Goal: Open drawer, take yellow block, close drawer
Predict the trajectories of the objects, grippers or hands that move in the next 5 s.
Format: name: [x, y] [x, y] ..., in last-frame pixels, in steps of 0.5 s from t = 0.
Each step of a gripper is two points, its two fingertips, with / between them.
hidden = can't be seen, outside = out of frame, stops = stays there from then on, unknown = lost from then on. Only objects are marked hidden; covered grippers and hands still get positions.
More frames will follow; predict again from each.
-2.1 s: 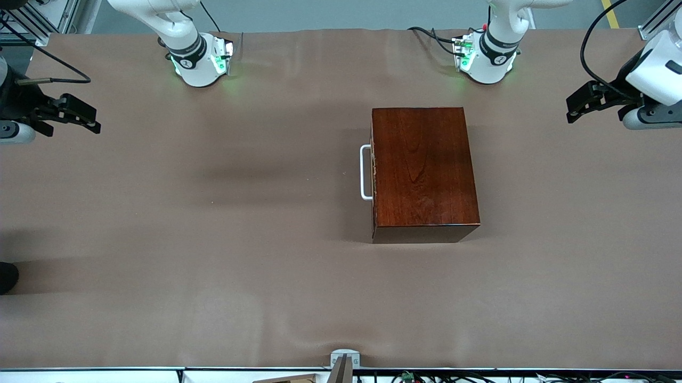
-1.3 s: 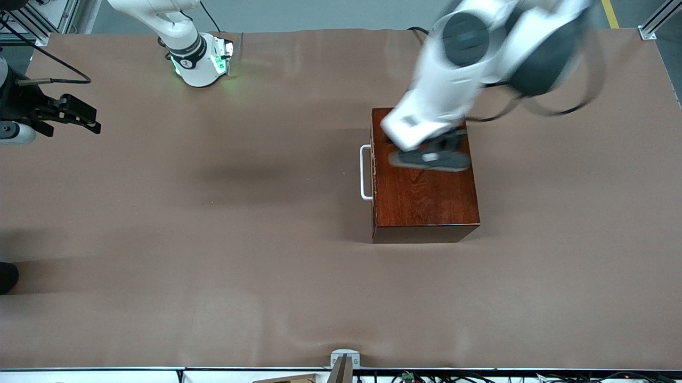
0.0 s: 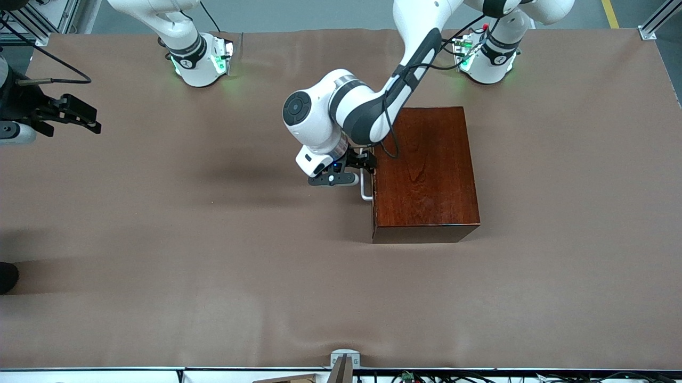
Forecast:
wooden drawer with white handle: [417, 173] [417, 173] [404, 173] [380, 173] [362, 173] [365, 173] stops
yellow block: hidden hidden [380, 168] [362, 168] [344, 169] stops
robot's left gripper: [341, 173]/[369, 170] [338, 176]/[366, 172] [323, 180]/[351, 174] [296, 182]/[325, 174] [278, 181]/[307, 173] [289, 180]/[318, 170] [307, 174]/[340, 161] [404, 181]/[443, 168] [496, 181]/[539, 172] [564, 158]/[607, 154] [565, 136]/[607, 133]
robot's right gripper: [55, 133]/[99, 130] [55, 133]/[99, 130] [55, 133]/[99, 130] [55, 133]/[99, 130] [55, 133]/[98, 130] [52, 134]/[95, 132] [53, 134]/[96, 132] [75, 132]/[117, 131] [136, 120]/[170, 135] [183, 121]/[215, 141] [212, 130]/[241, 152]

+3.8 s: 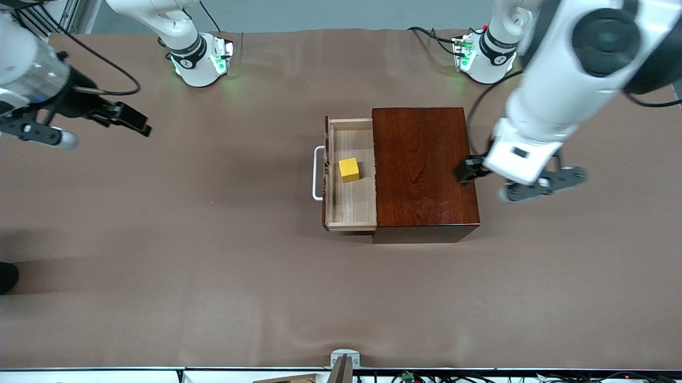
yellow block: [348, 169] [348, 169] [348, 169] [348, 169] [348, 169] [348, 169] [348, 169] [348, 169] [346, 168] [329, 171] [311, 174]
robot's left gripper: [463, 183]/[505, 172] [548, 168]/[592, 164] [565, 139]/[607, 136] [564, 134]/[607, 132] [562, 134]/[605, 132] [559, 134]/[602, 132] [556, 134]/[599, 132] [556, 134]/[598, 132] [553, 134]/[596, 133] stops
robot's right gripper: [112, 123]/[149, 132] [172, 121]/[204, 140] [196, 126]/[225, 147] [260, 140]/[284, 165] [319, 142]/[332, 171] [337, 143]/[343, 172] [351, 143]/[356, 171] [347, 148]/[354, 175] [353, 157]/[358, 173] [355, 159]/[360, 175] [323, 160]/[330, 177]

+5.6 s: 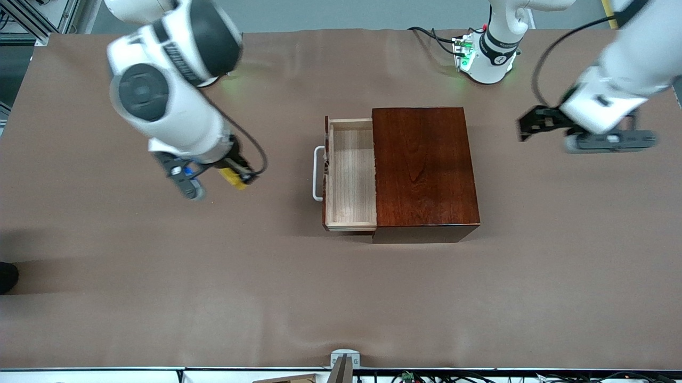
wooden drawer with white handle: [369, 173] [369, 173] [369, 173] [369, 173] [373, 173] [399, 173] [414, 173] stops
yellow block: [235, 176] [177, 184] [151, 187] [150, 189] [157, 191] [158, 195] stops
robot's left gripper: [524, 138]/[566, 137] [395, 155]/[434, 151] [297, 178]/[327, 165] [272, 185]/[295, 168] [293, 191]/[310, 170] [318, 196]/[333, 172] [344, 201]/[356, 174] [351, 203]/[371, 176] [441, 203]/[472, 179] [525, 186]/[567, 175] [557, 162]/[603, 159]
robot's right gripper: [240, 158]/[253, 175] [170, 165]/[188, 177] [143, 172]/[162, 180] [140, 175]/[158, 181] [149, 180]/[165, 184] [146, 187]/[162, 190] [151, 189]/[166, 191] [151, 189]/[167, 192] [143, 183]/[169, 186] [118, 176]/[149, 178] [82, 171]/[119, 173]

